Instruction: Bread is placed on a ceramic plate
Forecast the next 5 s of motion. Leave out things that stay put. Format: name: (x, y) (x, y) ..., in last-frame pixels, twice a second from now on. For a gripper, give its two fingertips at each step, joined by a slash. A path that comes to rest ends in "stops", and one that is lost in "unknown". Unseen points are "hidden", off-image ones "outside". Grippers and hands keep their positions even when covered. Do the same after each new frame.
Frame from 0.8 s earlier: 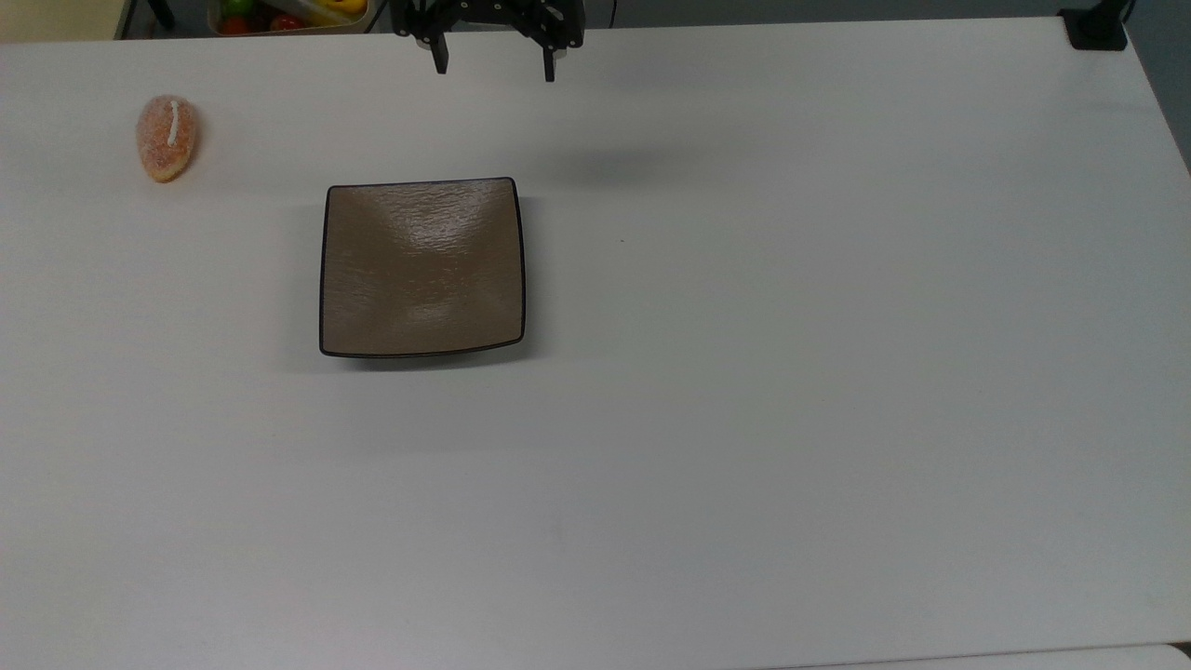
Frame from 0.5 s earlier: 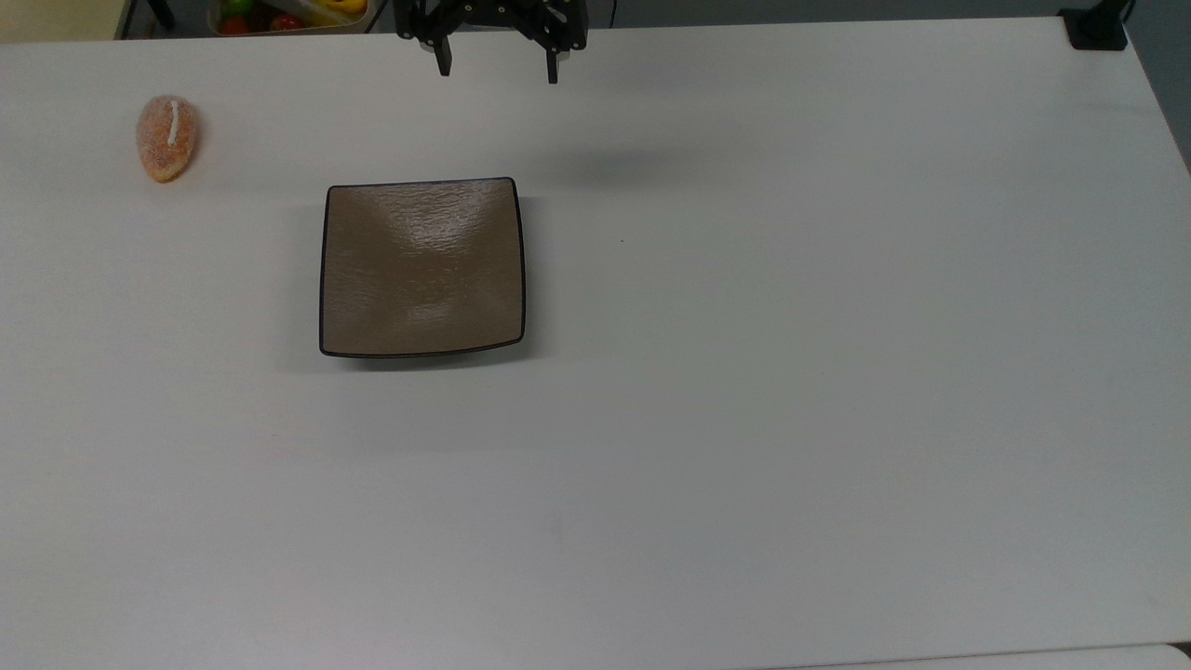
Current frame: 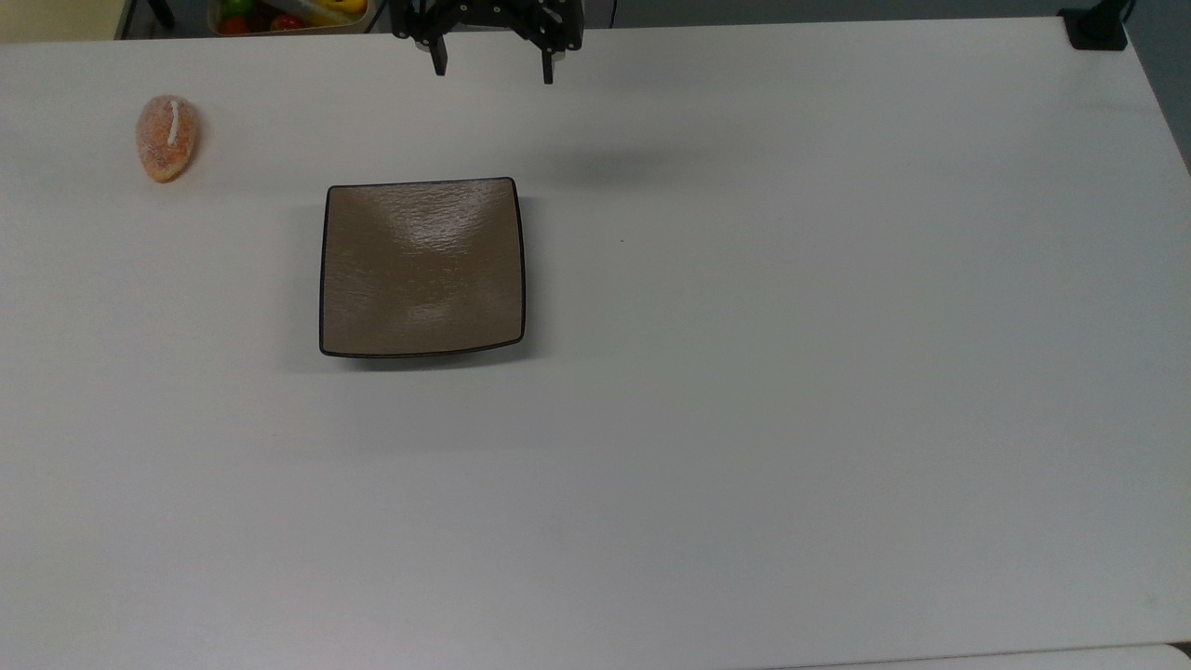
oval bread roll: (167, 138) (167, 138) (167, 138) (167, 138) (167, 138) (164, 140) (150, 148) (193, 187) (317, 237) (413, 270) (433, 282)
black robot gripper: (439, 74)/(547, 82) (309, 53)/(419, 78) (150, 56)/(253, 82) (103, 83)/(196, 107) (123, 113)/(207, 133) (135, 124)/(191, 142) (131, 133)/(165, 151) (172, 168)/(207, 190) (297, 215)/(332, 238) (384, 247)/(434, 270) (382, 253)/(455, 275)

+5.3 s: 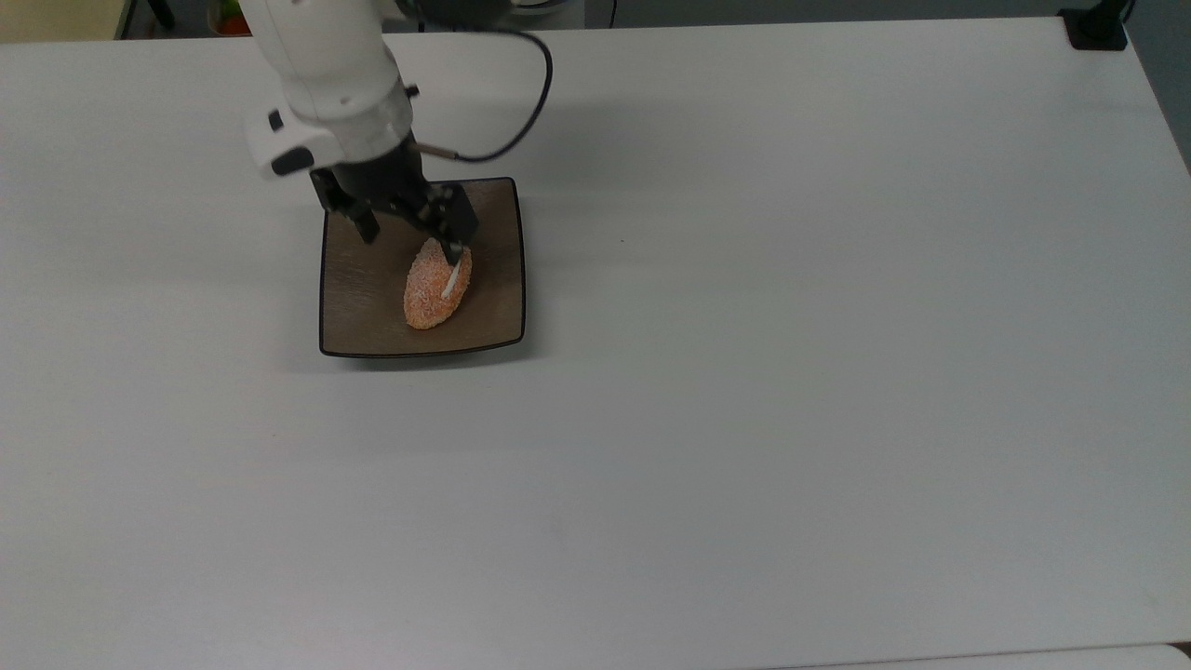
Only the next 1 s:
black robot gripper: (370, 242)/(452, 264) (324, 86)/(428, 106) (364, 39)/(474, 50)

